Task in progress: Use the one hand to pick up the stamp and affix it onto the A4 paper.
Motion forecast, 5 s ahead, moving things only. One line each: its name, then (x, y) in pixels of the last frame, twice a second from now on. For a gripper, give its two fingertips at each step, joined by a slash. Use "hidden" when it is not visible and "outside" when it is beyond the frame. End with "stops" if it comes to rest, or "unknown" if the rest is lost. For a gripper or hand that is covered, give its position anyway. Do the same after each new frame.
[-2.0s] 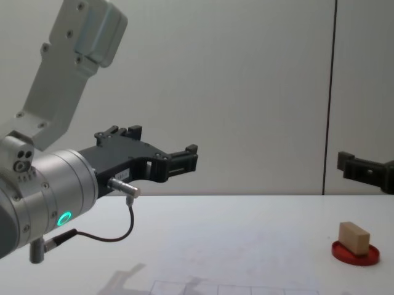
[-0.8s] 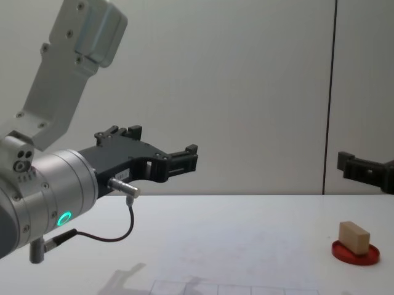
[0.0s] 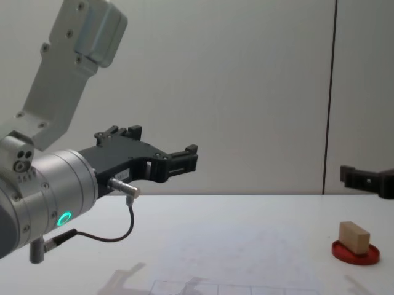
wooden block stamp: (354, 238) (354, 238) (354, 238) (354, 238) (353, 238) (358, 244) (362, 244) (359, 219) (345, 173) (310, 185) (277, 226)
round red ink pad: (355, 253) (355, 253) (355, 253) (355, 253) (355, 253) (361, 256) (365, 257) (363, 250) stops
right gripper: (344, 174)/(393, 165) (350, 199)/(393, 191) (342, 213)/(389, 205) (334, 227)/(384, 220) (335, 238)/(368, 232) (345, 248)/(366, 244) (350, 249)/(369, 245) (347, 222)/(366, 218) (333, 176)/(351, 173) (299, 189)/(317, 185) (268, 227)/(285, 223)

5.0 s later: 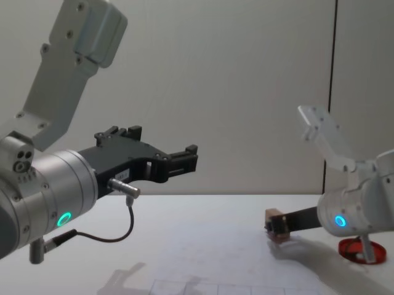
wooden block stamp: (277, 226) (270, 227) (269, 217) (268, 207) (269, 171) (285, 140) (314, 148) (344, 177) (364, 202) (368, 218) (373, 235)
right gripper: (268, 227)/(285, 223) (260, 229)/(278, 225) (260, 219)/(277, 216) (259, 210)/(276, 206) (260, 174)/(277, 170) (275, 143)/(292, 139) (304, 150)/(321, 146) (332, 180)/(350, 176) (351, 203)/(372, 199) (346, 214)/(380, 208) (341, 224)/(388, 218)

